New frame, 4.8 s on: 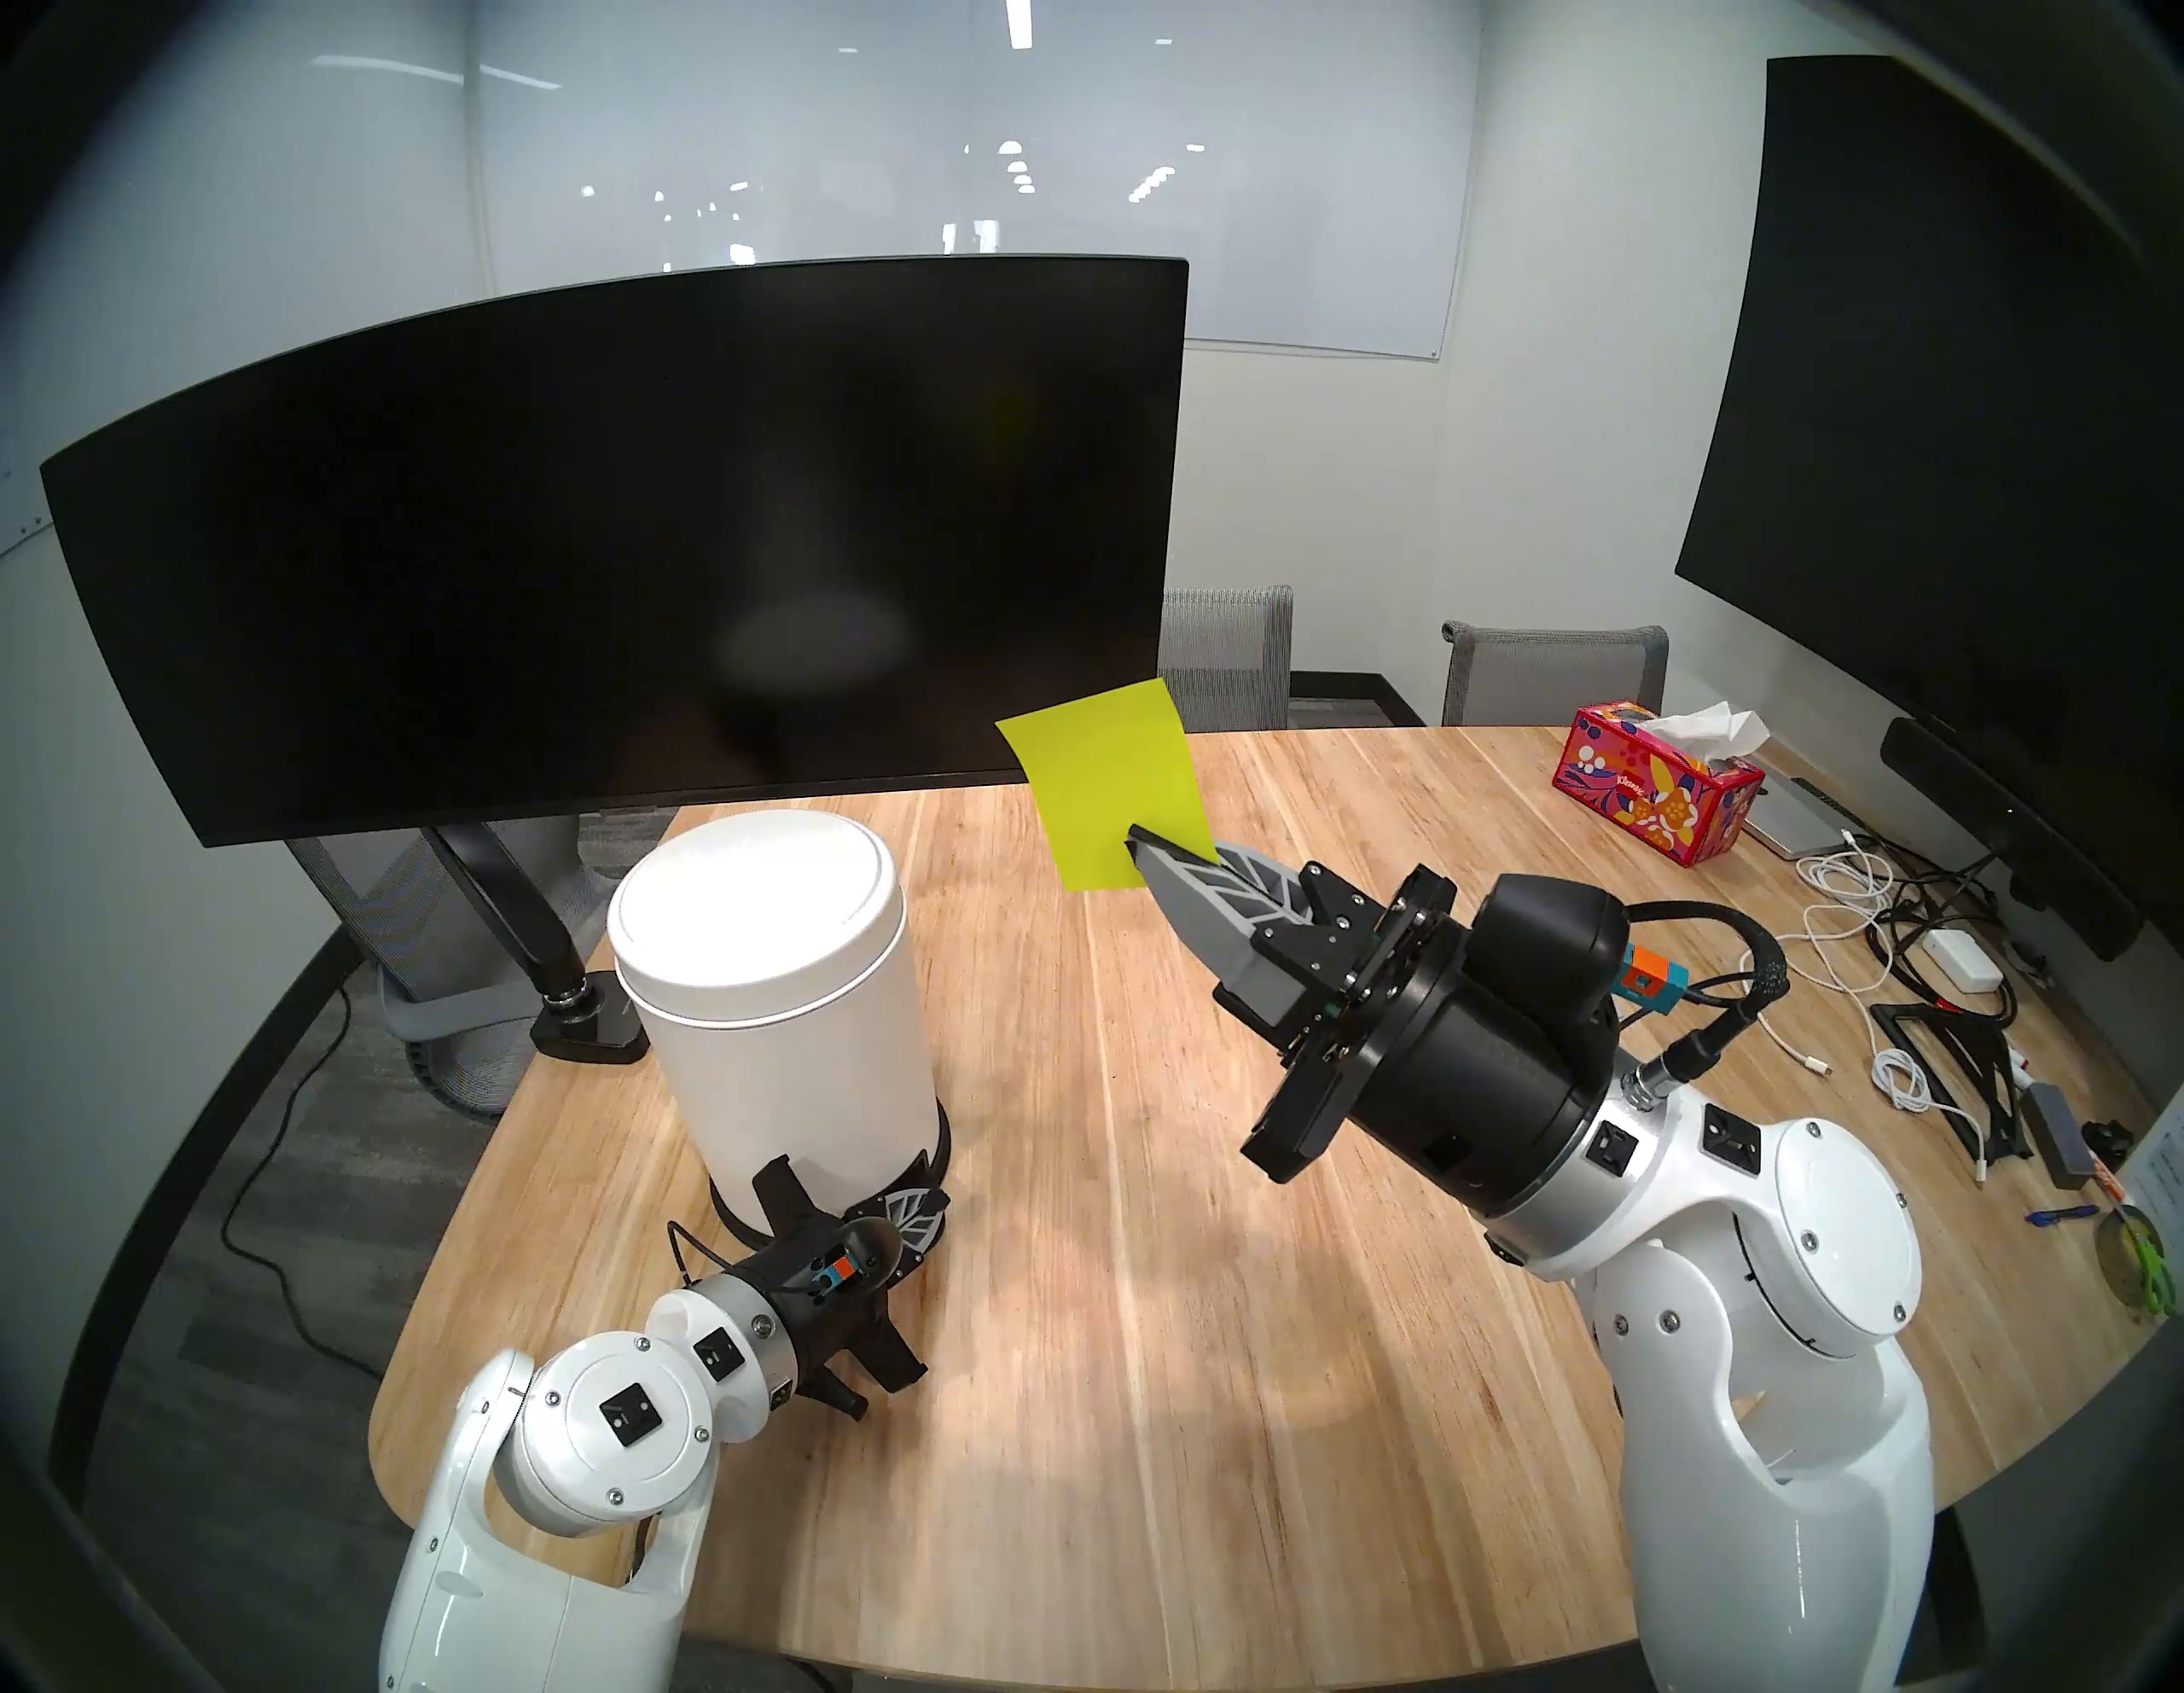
yellow sticky note: (1113, 785) (1123, 778) (1112, 783) (1054, 803) (906, 845) (820, 858) (790, 879) (771, 877) (767, 862) (777, 870) (804, 870)
white pedal trash can: (785, 1031) (785, 1031) (766, 984) (751, 952) (747, 946) (747, 946) (747, 946) (747, 946) (751, 956) (760, 978) (766, 992)
robot's left gripper: (943, 1191)/(946, 1194) (946, 1185)/(948, 1188) (945, 1189)/(947, 1193) (940, 1200)/(942, 1203) (935, 1206)/(937, 1209) (935, 1212)/(937, 1216) (940, 1216)/(943, 1219) (947, 1222)/(949, 1225) stops
robot's right gripper: (1143, 842)/(1140, 846) (1154, 837)/(1149, 841) (1158, 834)/(1154, 837) (1096, 863)/(1092, 867) (937, 901)/(933, 906) (859, 904)/(855, 908) (835, 915)/(831, 919) (804, 945)/(801, 949) (800, 871)/(796, 875) (802, 899)/(799, 903) (805, 908)/(801, 912)

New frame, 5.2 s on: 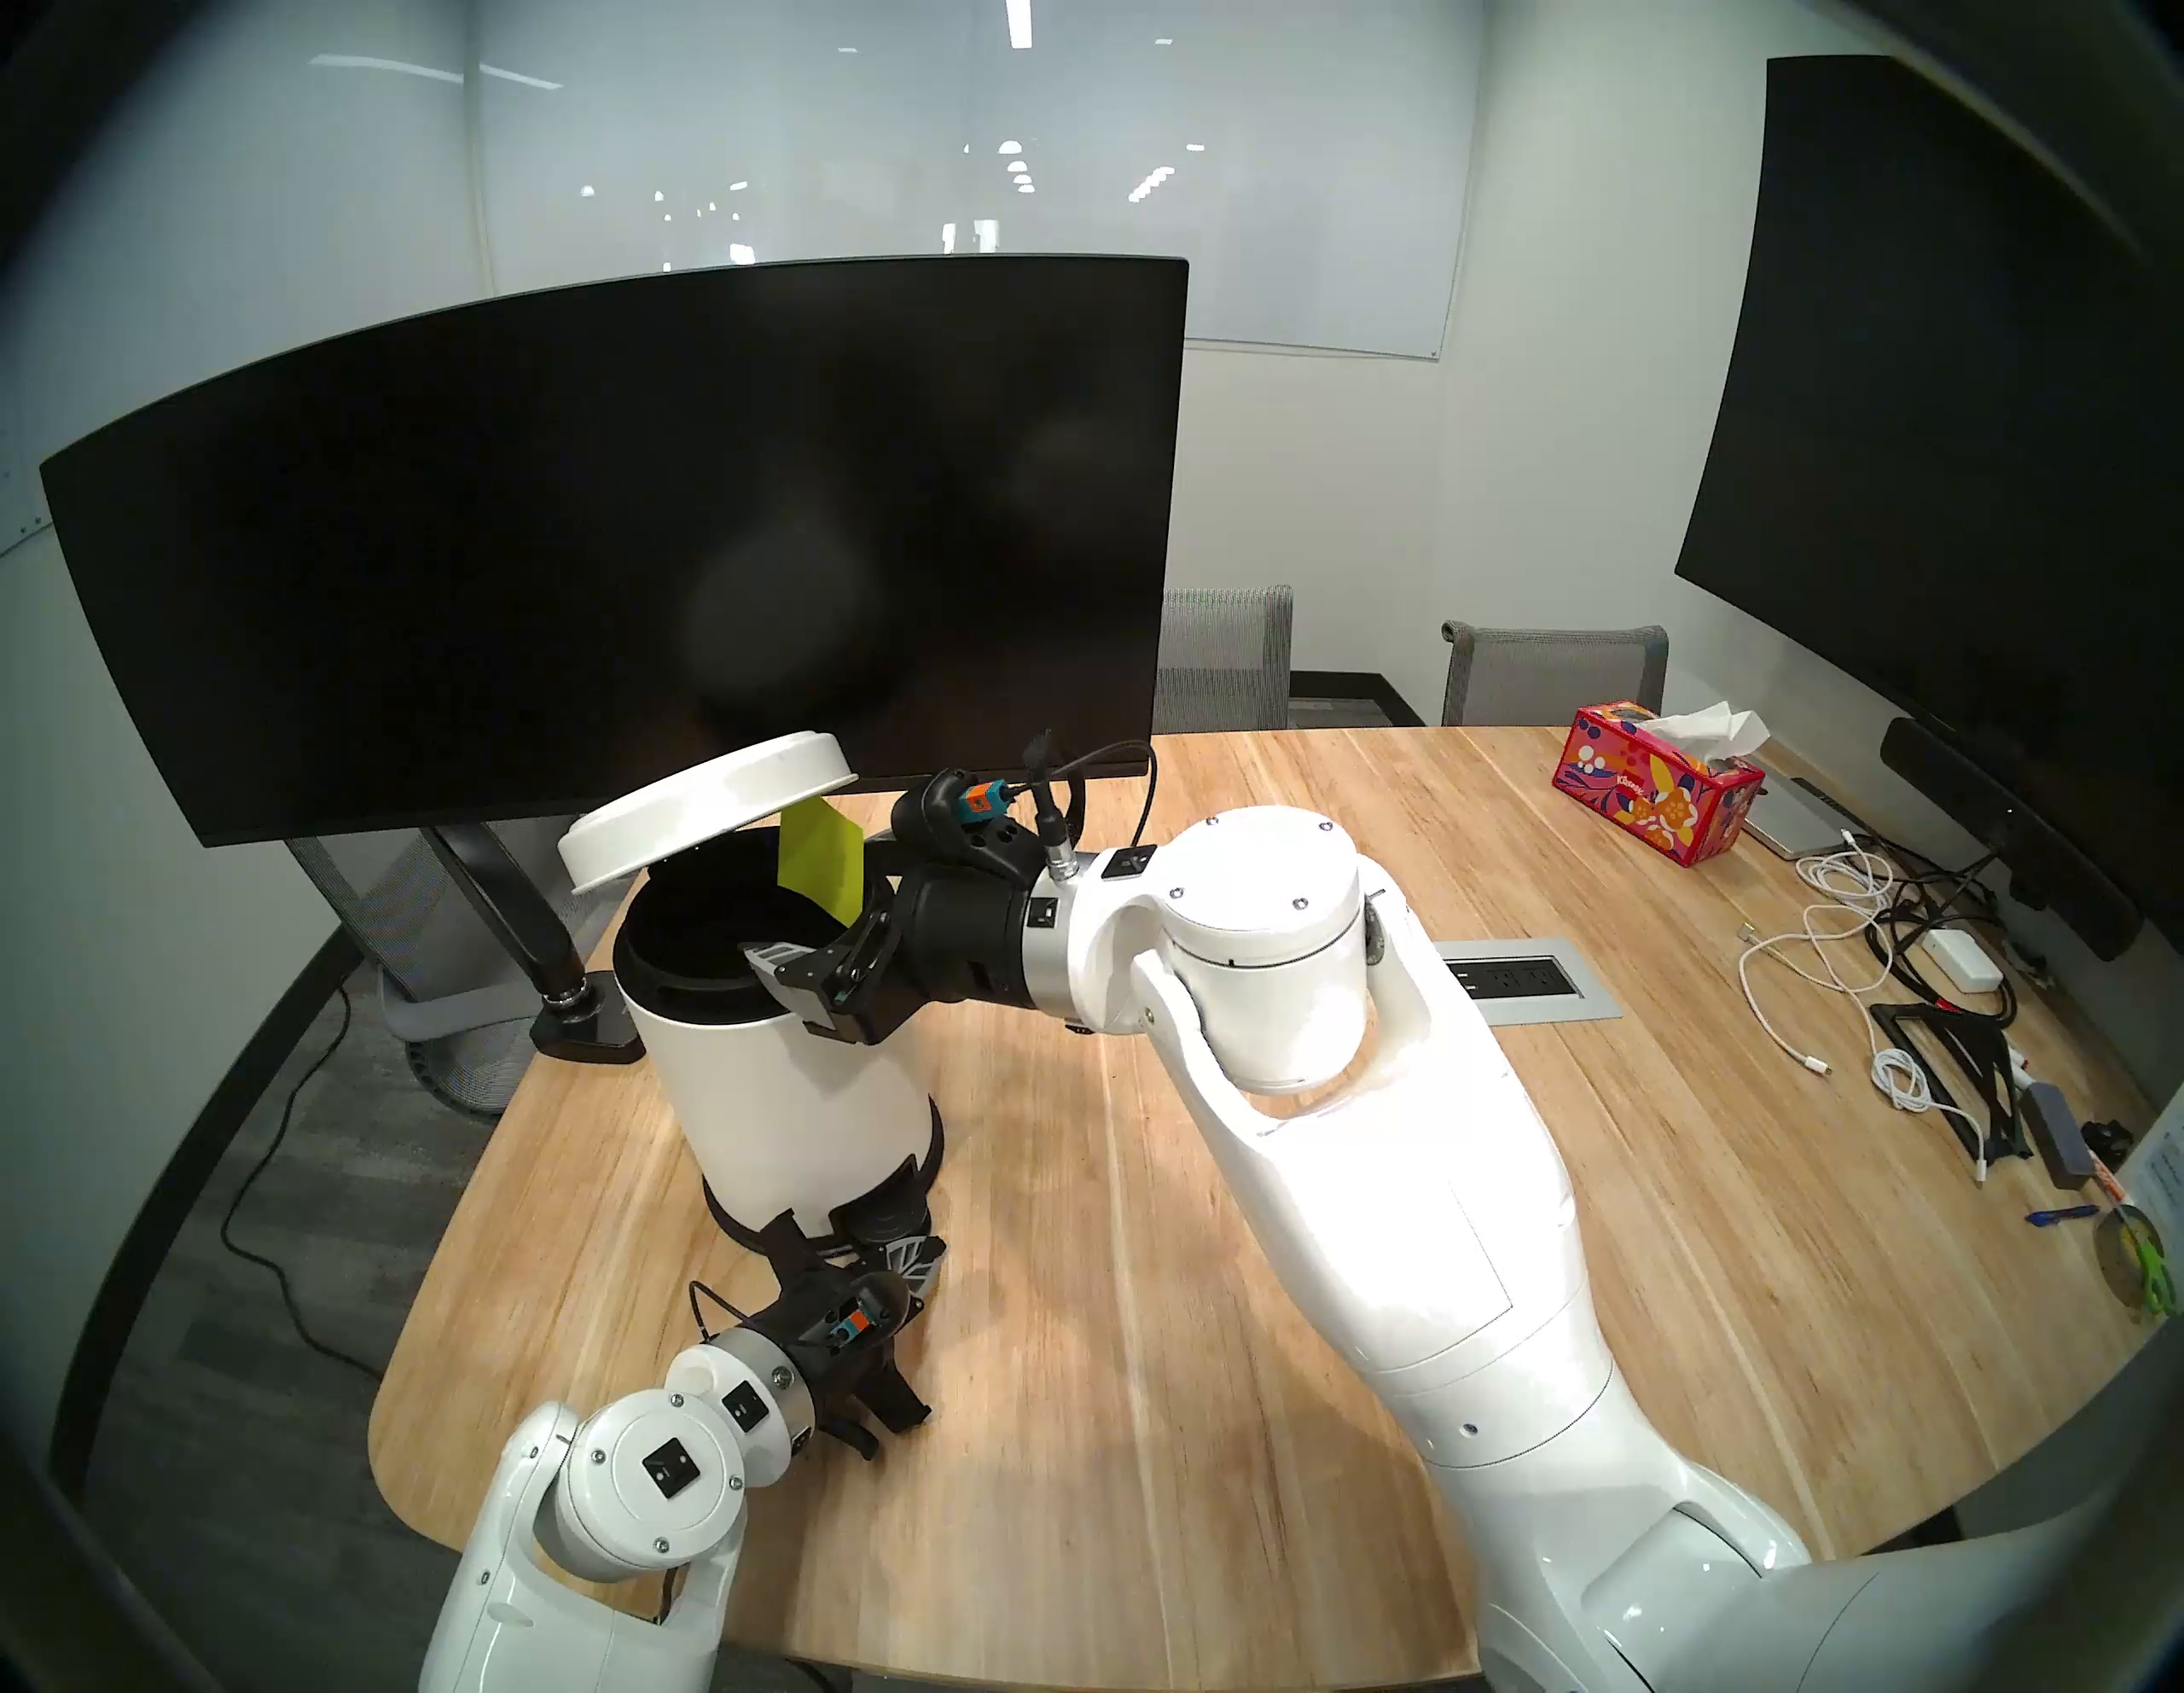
robot's left gripper: (937, 1237)/(939, 1240) (932, 1239)/(935, 1242) (932, 1222)/(934, 1225) (937, 1250)/(940, 1254) (907, 1245)/(910, 1249) (850, 1219)/(855, 1223) (788, 1227)/(818, 1243) (610, 1225)/(784, 1286) (523, 1253)/(705, 1297) (548, 1274)/(726, 1319) (560, 1278)/(737, 1335)
robot's right gripper: (840, 860)/(755, 947) (899, 838)/(813, 939) (993, 846)/(908, 962) (1090, 896)/(1006, 1016) (1131, 958)/(1048, 1070) (1227, 1009)/(1144, 1104) (1320, 1037)/(1235, 1114) (1389, 1071)/(1296, 1139) (1474, 1109)/(1369, 1162) (1531, 1137)/(1412, 1185) (1576, 1137)/(1439, 1192)

